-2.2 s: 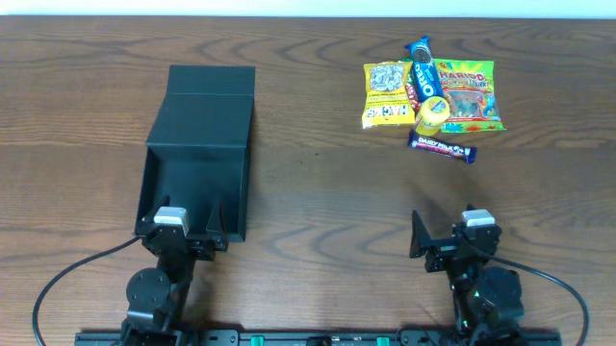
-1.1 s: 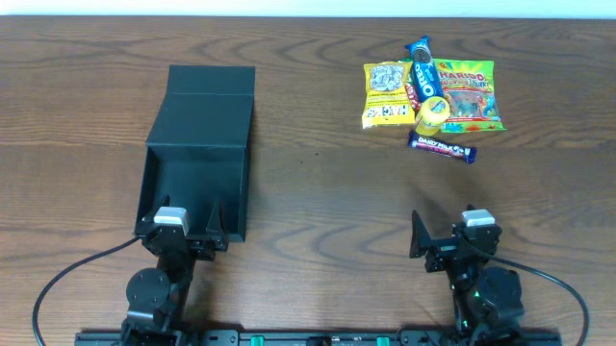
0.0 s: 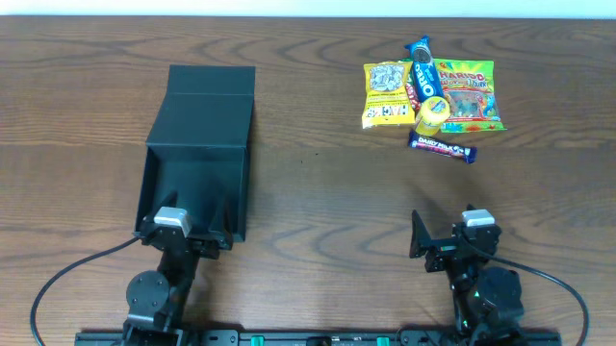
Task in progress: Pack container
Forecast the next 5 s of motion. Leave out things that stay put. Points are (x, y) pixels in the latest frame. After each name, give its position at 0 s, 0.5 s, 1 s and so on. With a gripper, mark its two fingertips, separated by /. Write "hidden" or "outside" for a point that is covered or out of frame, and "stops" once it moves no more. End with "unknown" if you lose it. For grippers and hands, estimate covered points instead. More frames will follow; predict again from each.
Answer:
dark green box with open lid: (197, 154) (197, 154) (197, 154) (196, 153) (208, 152) (251, 155) (295, 157) (310, 153) stops
robot's left gripper: (177, 192)/(224, 198) (194, 154)/(242, 166) (227, 161)/(266, 171) (235, 190)/(253, 193) (240, 191)/(240, 191) (308, 192)/(309, 192) (354, 189)/(354, 189) (351, 192)/(374, 189) (326, 167)/(363, 173) (231, 182)/(267, 183) (245, 197)/(271, 198)

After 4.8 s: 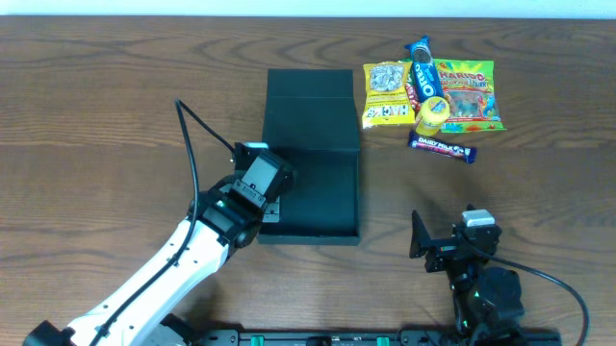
robot's left gripper: (241, 192)/(270, 192) (256, 200)/(267, 201) (264, 200)/(265, 200) (266, 201)/(272, 201) (243, 189)/(290, 192) (205, 216)/(257, 221) (196, 224)/(249, 229) (203, 230)/(254, 235) (197, 227)/(250, 232) stops
robot's right gripper: (415, 212)/(465, 207) (415, 212)/(465, 207) (415, 212)/(465, 207) (415, 212)/(465, 207) (415, 212)/(465, 207) (415, 212)/(465, 207) (415, 206)/(464, 202) (445, 186)/(454, 189) (409, 175)/(446, 176) (403, 156)/(453, 155) (483, 130)/(519, 153)

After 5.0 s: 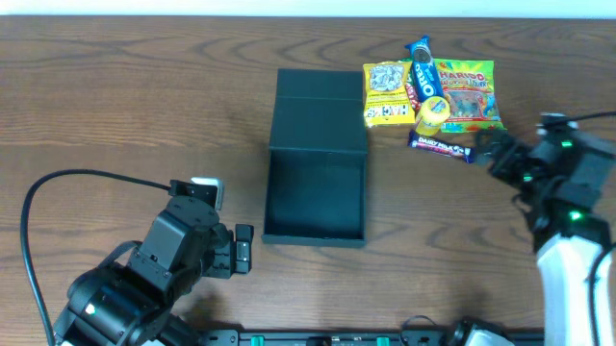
green Haribo bag: (468, 96) (468, 96) (468, 96) (466, 94) (468, 94) (471, 104) (463, 113) (399, 125) (338, 150) (303, 181) (288, 195)
robot's left gripper: (197, 226)/(250, 230) (200, 220)/(253, 227) (202, 218)/(254, 226) (202, 218)/(255, 226) (201, 220)/(254, 228) (201, 220)/(254, 227) (202, 214)/(255, 221) (150, 238)/(210, 249) (134, 258)/(193, 271) (133, 262)/(192, 275) (132, 263)/(192, 275)
robot's right gripper: (483, 130)/(519, 153) (483, 138)/(501, 165) (480, 107)/(499, 136) (482, 103)/(496, 125) (482, 128)/(482, 128) (528, 92)/(528, 92) (518, 88)/(518, 88) (402, 113)/(402, 113) (312, 152)/(312, 152) (296, 169)/(296, 169) (291, 186)/(291, 186)

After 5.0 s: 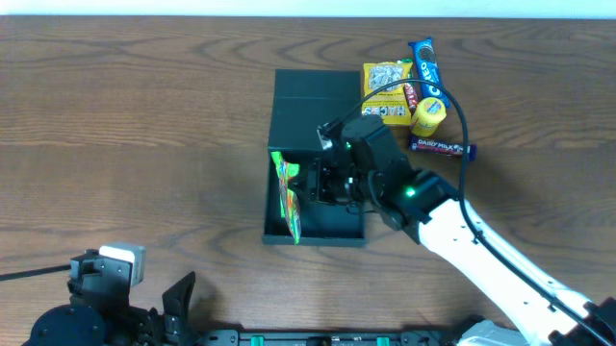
green Haribo bag: (288, 195) (316, 197) (321, 197) (321, 197) (321, 197) (321, 197) (321, 197) (331, 198) stops
robot's left gripper: (132, 263)/(192, 275) (132, 263)/(192, 275) (132, 263)/(192, 275) (132, 263)/(192, 275) (132, 262)/(192, 275) (132, 262)/(192, 275) (132, 262)/(192, 275) (132, 262)/(192, 275) (132, 262)/(192, 275) (132, 262)/(191, 275) (132, 254)/(192, 262)
robot's right gripper: (291, 186)/(291, 186) (326, 175)/(359, 188) (339, 164)/(374, 166) (319, 188)/(345, 188) (315, 196)/(344, 200) (315, 195)/(346, 194) (316, 194)/(344, 187) (325, 197)/(347, 189) (332, 200)/(344, 197) (345, 196)/(346, 195) (321, 185)/(342, 181)

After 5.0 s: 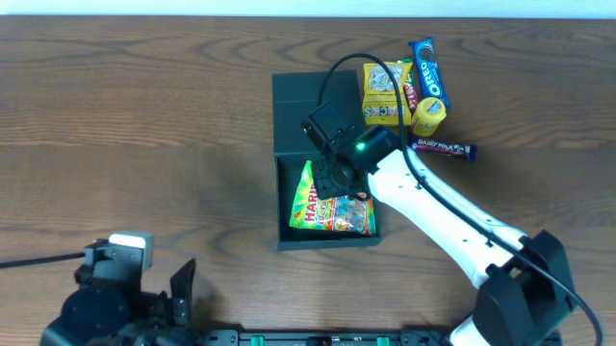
green Haribo bag: (332, 198) (332, 198) (332, 198) (332, 198) (332, 198) (340, 199) (345, 198) (339, 203) stops
robot's left gripper: (132, 254)/(192, 262) (137, 250)/(197, 259) (141, 252)/(199, 262) (143, 253)/(201, 263) (143, 253)/(201, 263) (143, 253)/(201, 263) (143, 253)/(201, 263) (143, 253)/(201, 263) (153, 251)/(209, 260) (221, 234)/(247, 240) (277, 222)/(278, 222)
robot's right gripper: (321, 185)/(342, 181) (290, 201)/(312, 200) (292, 186)/(313, 190) (299, 180)/(316, 183) (309, 186)/(309, 186) (315, 190)/(315, 190) (317, 183)/(317, 183) (303, 198)/(314, 191) (325, 180)/(346, 172) (340, 173)/(340, 173) (355, 170)/(355, 170)

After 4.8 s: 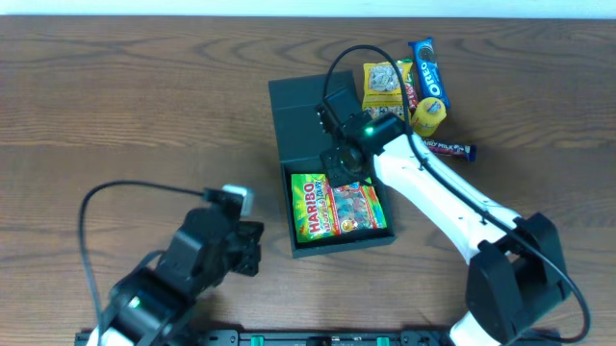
robot's left gripper: (263, 225)/(264, 225) (288, 224)/(288, 224) (296, 218)/(296, 218) (297, 223)/(298, 223) stops
robot's right gripper: (345, 171)/(345, 171) (348, 181)/(348, 181) (326, 195)/(326, 195) (326, 193)/(326, 193) (325, 192)/(325, 192) (321, 190)/(321, 190) (328, 193)/(328, 193) (346, 195)/(346, 195) (334, 195)/(334, 195) (322, 191)/(322, 191) (321, 200)/(321, 200)

